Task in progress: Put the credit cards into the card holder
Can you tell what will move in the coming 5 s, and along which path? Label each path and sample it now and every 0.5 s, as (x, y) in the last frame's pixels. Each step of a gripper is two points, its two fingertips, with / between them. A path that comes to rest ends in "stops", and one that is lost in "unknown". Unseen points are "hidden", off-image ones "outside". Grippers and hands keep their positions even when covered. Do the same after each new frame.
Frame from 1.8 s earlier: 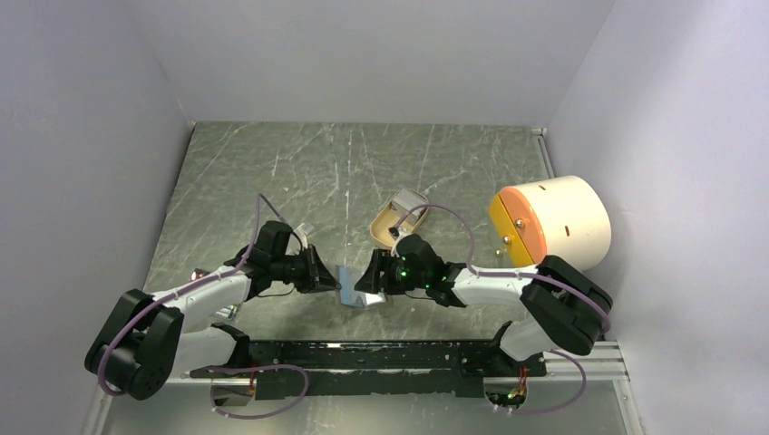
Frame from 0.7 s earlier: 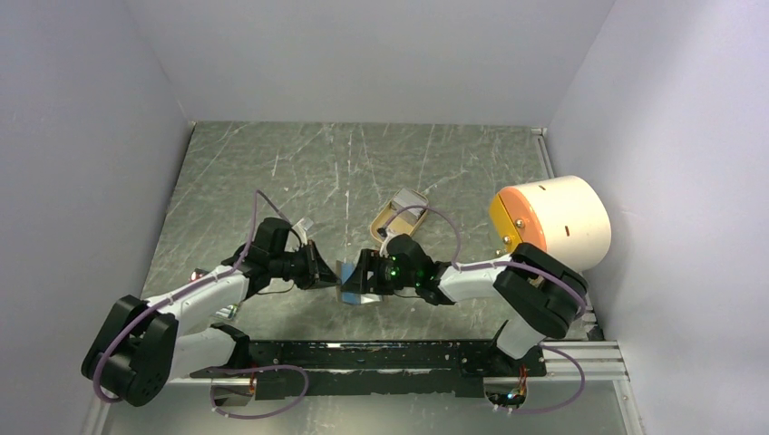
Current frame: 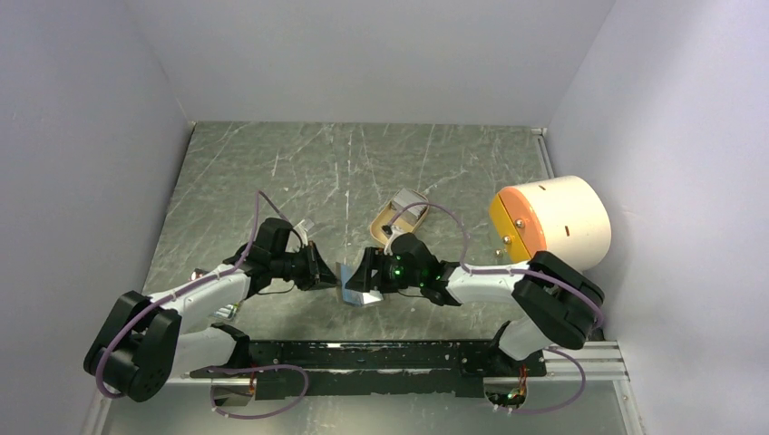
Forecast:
robot's left gripper: (341, 283)/(341, 283) (341, 283)/(341, 283) (340, 280)/(344, 277) (342, 280)/(343, 280) (342, 279)/(342, 279) (347, 276)/(347, 276) (356, 276)/(356, 276) stops
robot's right gripper: (346, 285)/(365, 286) (348, 286)/(367, 287) (352, 288)/(364, 288) (357, 289)/(366, 290) (363, 288)/(370, 288) (360, 286)/(367, 286) (362, 286)/(371, 287) (366, 282)/(378, 283) (359, 283)/(374, 285) stops

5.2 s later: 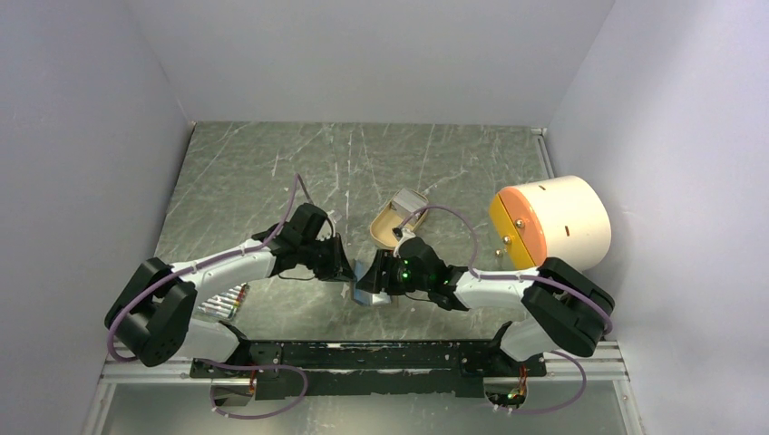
robot's right gripper: (357, 285)/(372, 286) (360, 284)/(375, 286) (362, 284)/(377, 285) (370, 285)/(386, 286) (371, 283)/(389, 282) (367, 284)/(388, 281) (363, 286)/(385, 281) (367, 285)/(391, 279) (368, 281)/(392, 275) (366, 276)/(391, 271) (376, 287)/(390, 284)

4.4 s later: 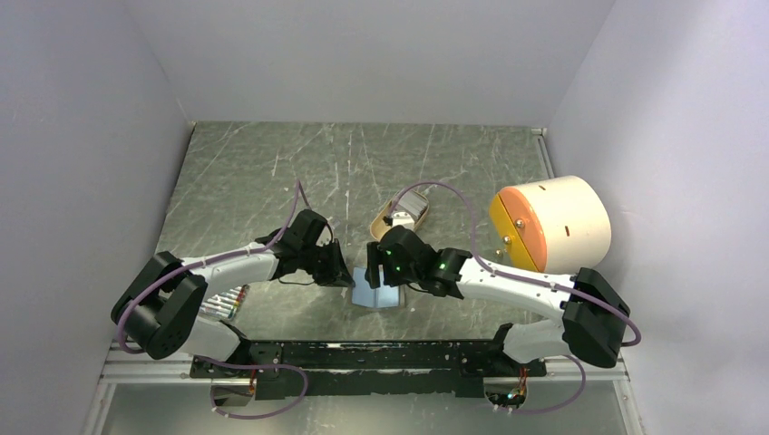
robot's right gripper: (367, 276)/(391, 270) (376, 288)/(392, 284) (373, 287)/(385, 284) (371, 271)/(385, 267) (381, 274)/(394, 271) (388, 224)/(408, 220) (394, 203)/(415, 190) (398, 208)/(416, 192) (402, 212)/(420, 195) stops

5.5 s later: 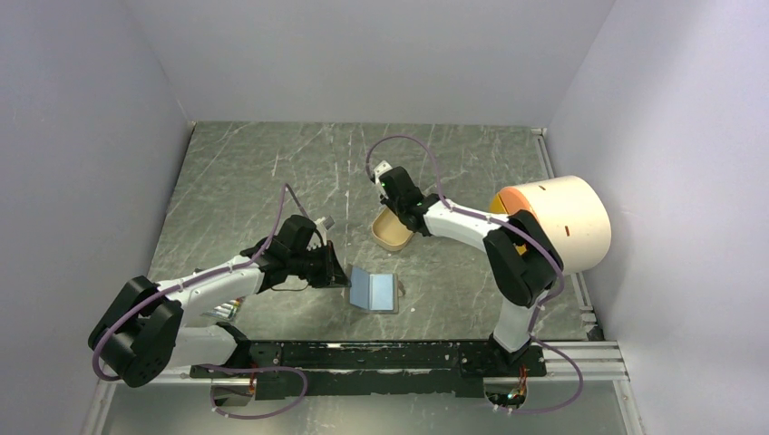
silver credit card: hidden hidden hidden hidden (380, 260) (371, 282) (375, 290) stops
robot's right gripper: (408, 208)/(415, 203) (410, 207)/(414, 204) (410, 207)/(411, 206) (404, 202)/(404, 202) (385, 249)/(385, 249) (373, 282)/(373, 282) (378, 291)/(378, 291) stops

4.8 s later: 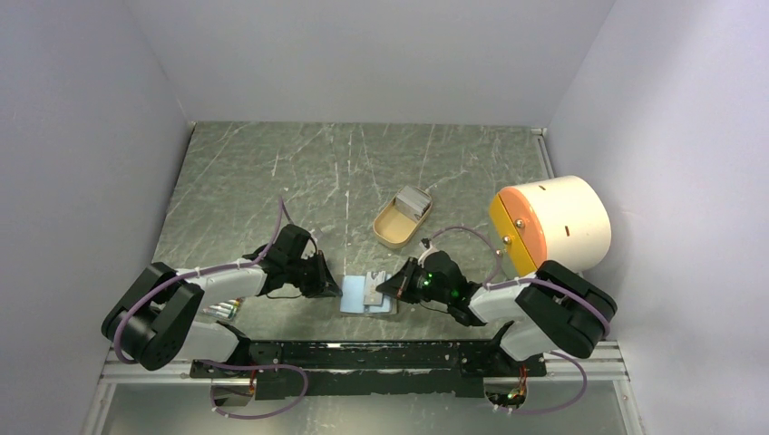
silver credit card: (375, 288) (376, 291) (375, 292) (372, 294) (370, 294) (371, 293) (366, 293) (361, 293) (358, 293) (360, 292) (366, 291)
robot's right gripper: (378, 287)/(378, 287) (380, 290)/(380, 290) (378, 292)/(378, 292) (377, 294)/(377, 294) (373, 294)/(374, 294) (373, 289)/(380, 292) (369, 294)/(377, 295) (360, 293)/(367, 294) (356, 291)/(367, 293) stops

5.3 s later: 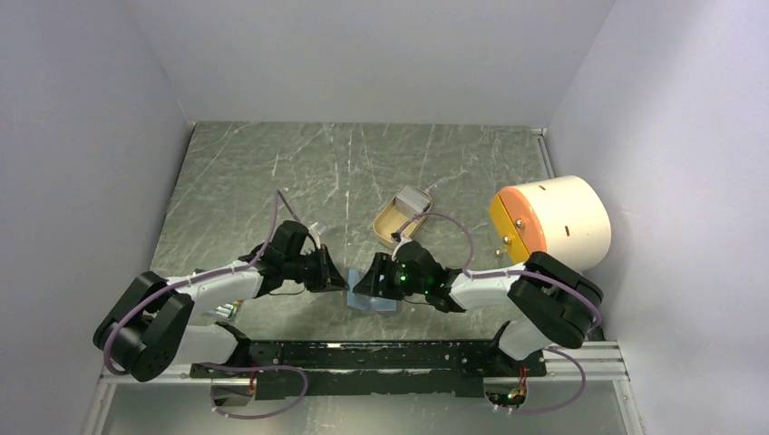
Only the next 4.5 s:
robot's right gripper: (354, 290)/(369, 292) (357, 288)/(374, 291) (360, 289)/(378, 292) (368, 290)/(384, 293) (382, 289)/(399, 293) (386, 276)/(408, 278) (394, 233)/(426, 234) (400, 204)/(426, 195) (403, 201)/(423, 187) (402, 211)/(422, 193)

